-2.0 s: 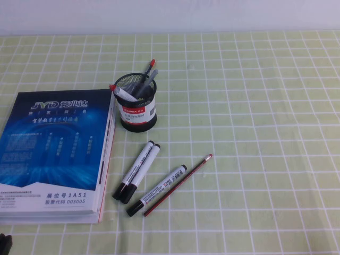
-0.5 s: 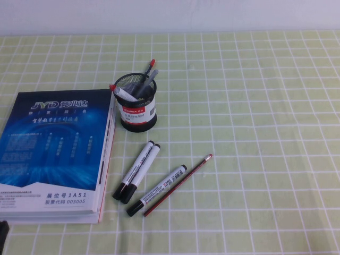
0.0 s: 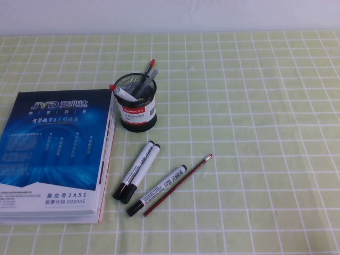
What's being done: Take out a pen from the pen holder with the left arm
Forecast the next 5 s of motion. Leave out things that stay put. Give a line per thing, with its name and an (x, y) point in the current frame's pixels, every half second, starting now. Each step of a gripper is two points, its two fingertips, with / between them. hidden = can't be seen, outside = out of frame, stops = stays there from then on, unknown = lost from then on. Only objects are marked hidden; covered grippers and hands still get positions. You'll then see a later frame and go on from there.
robot's left gripper: outside outside outside outside outside (71, 59)/(71, 59) (122, 43)/(122, 43) (133, 48)/(146, 54) (146, 59)/(158, 66) (153, 69)/(164, 77) (153, 69)/(164, 77)

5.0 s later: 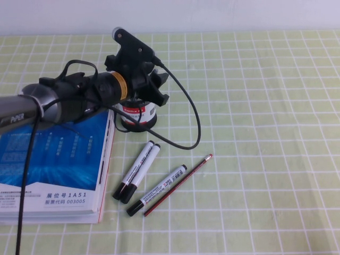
gray pen: (142, 89) hidden hidden (132, 54) (128, 96) (138, 143) (144, 163) (158, 157) (164, 153) stops
robot's left gripper: (153, 69)/(164, 77) (156, 72)/(157, 73) (154, 52)/(156, 53) (143, 6)/(145, 7) (127, 40)/(129, 41) (140, 99)/(142, 100) (153, 127)/(155, 127) (148, 120)/(159, 125) (142, 94)/(149, 97) (89, 62)/(89, 62) (54, 68)/(54, 68)

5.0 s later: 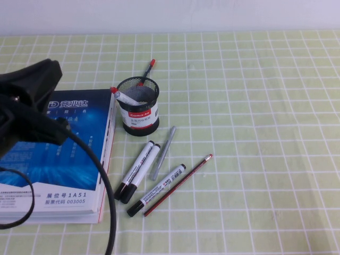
robot's left gripper: (54, 68)/(54, 68) outside outside outside outside outside stops

